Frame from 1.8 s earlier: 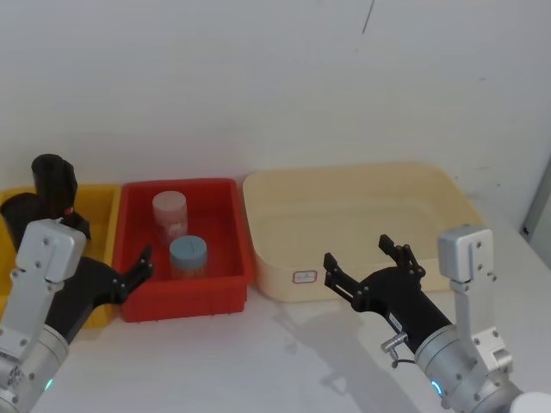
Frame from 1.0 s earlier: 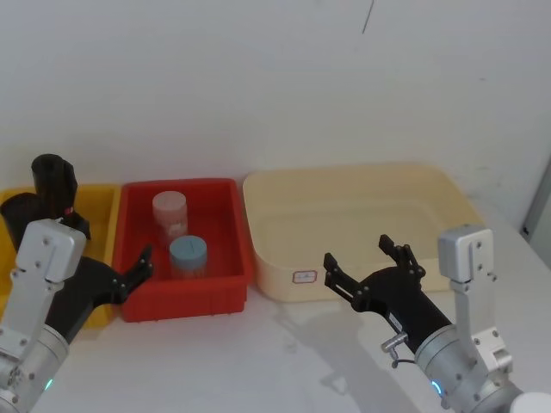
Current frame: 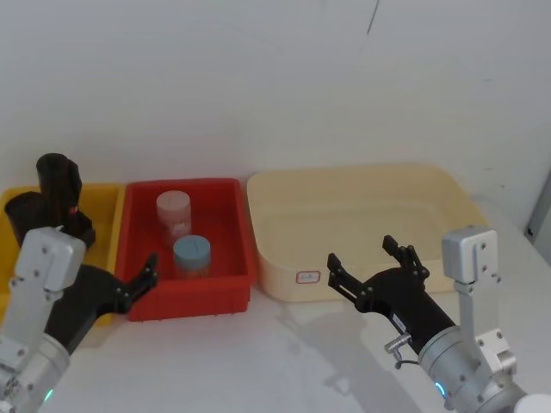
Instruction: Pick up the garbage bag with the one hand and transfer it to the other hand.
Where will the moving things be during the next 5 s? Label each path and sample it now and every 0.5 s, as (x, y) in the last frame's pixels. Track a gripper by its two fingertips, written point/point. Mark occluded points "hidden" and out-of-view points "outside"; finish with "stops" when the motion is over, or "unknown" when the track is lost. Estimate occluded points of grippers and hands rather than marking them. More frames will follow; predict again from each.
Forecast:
black garbage bag roll: (40, 244) (40, 244) (40, 244) (40, 244) (36, 244) (30, 244) (41, 239) (64, 197) (98, 166) (144, 182) (187, 206)
robot's left gripper: (96, 229)/(155, 255) (46, 253)/(109, 272) (3, 241)/(67, 254) outside/(59, 232) outside/(56, 220) (5, 209)/(43, 215) (27, 210)/(56, 217) (58, 158)/(87, 171) (90, 119)/(119, 135) (145, 145)/(170, 160) (181, 165)/(205, 180)
robot's right gripper: (327, 253)/(381, 235) (327, 253)/(381, 235) (327, 253)/(381, 235) (327, 253)/(381, 235) (327, 253)/(381, 235) (327, 253)/(381, 235) (327, 253)/(381, 234) (319, 237)/(371, 215) (294, 241)/(341, 209) (259, 269)/(299, 226) (232, 280)/(270, 237)

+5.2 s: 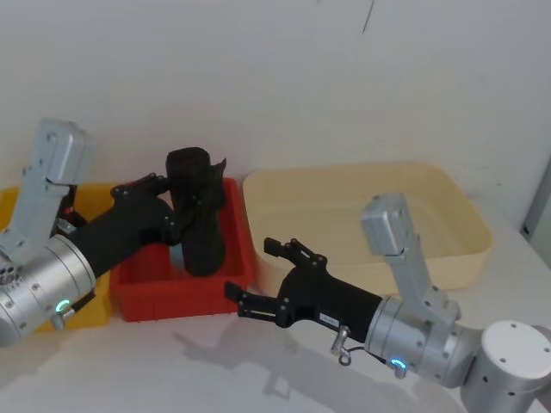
black garbage bag roll: (196, 212) (218, 219) (238, 227) (251, 237) (254, 238) (257, 233) (262, 208) (269, 188) (292, 167) (321, 157) (336, 193)
robot's left gripper: (190, 171)/(213, 185) (207, 178)/(230, 191) (228, 184)/(250, 195) (243, 194)/(264, 205) (247, 198)/(268, 208) (240, 195)/(280, 215) (211, 188)/(257, 208) (168, 172)/(217, 186) (105, 164)/(159, 174) (75, 167)/(132, 175) (68, 168)/(126, 175)
robot's right gripper: (226, 283)/(264, 240) (215, 285)/(254, 244) (207, 277)/(246, 237) (207, 264)/(246, 228) (215, 252)/(240, 230) (219, 245)/(240, 227) (227, 220)/(248, 203) (237, 198)/(259, 184) (264, 175)/(285, 163) (302, 153)/(326, 145) (309, 150)/(351, 137)

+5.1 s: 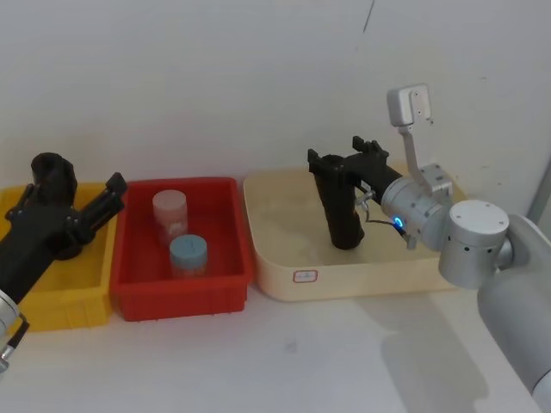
black garbage bag roll: (338, 203) (330, 211) (314, 253) (330, 261) (332, 261) hidden (332, 261) hidden hidden hidden hidden
robot's right gripper: (310, 150)/(353, 136) (313, 147)/(357, 134) (297, 140)/(339, 126) (265, 148)/(306, 128) (225, 204)/(262, 173) (196, 244)/(231, 206) (176, 254)/(211, 216) (171, 253)/(206, 217) (173, 256)/(208, 221) (168, 263)/(203, 229) (168, 256)/(192, 234)

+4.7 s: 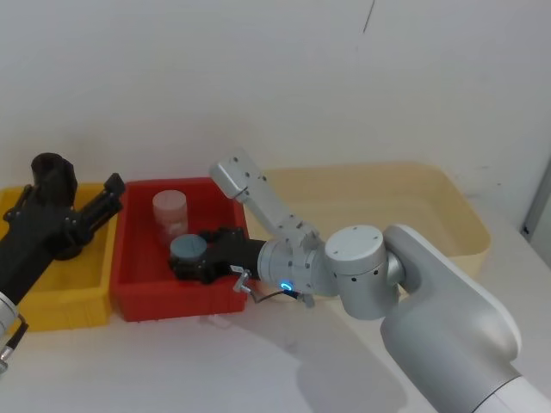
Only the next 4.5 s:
toothpick jar with blue lid: (189, 259) (187, 259) (213, 229) (239, 200) (265, 170) (288, 202) (301, 219) (299, 216) (297, 213) (295, 211)
robot's right gripper: (167, 260)/(198, 231) (168, 254)/(193, 234) (176, 225)/(203, 208) (210, 157)/(239, 145) (254, 149)/(283, 138) (284, 162)/(313, 149) (291, 156)/(336, 139) (279, 168)/(323, 150) (256, 207)/(298, 183) (245, 226)/(286, 199)

